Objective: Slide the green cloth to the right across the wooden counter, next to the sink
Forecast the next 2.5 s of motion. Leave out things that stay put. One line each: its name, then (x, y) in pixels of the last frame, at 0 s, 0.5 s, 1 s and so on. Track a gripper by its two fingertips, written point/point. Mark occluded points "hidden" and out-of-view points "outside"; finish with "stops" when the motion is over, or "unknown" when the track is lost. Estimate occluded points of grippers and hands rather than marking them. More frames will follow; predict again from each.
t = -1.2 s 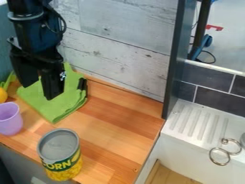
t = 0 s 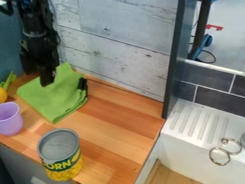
green cloth: (54, 93) (55, 93) (61, 99) (82, 111) (107, 118) (127, 123)
black robot gripper: (29, 74)/(45, 86) (36, 87)/(51, 98) (44, 104)/(61, 112) (60, 108)/(80, 116) (78, 101)/(100, 110) (92, 95)/(116, 105)

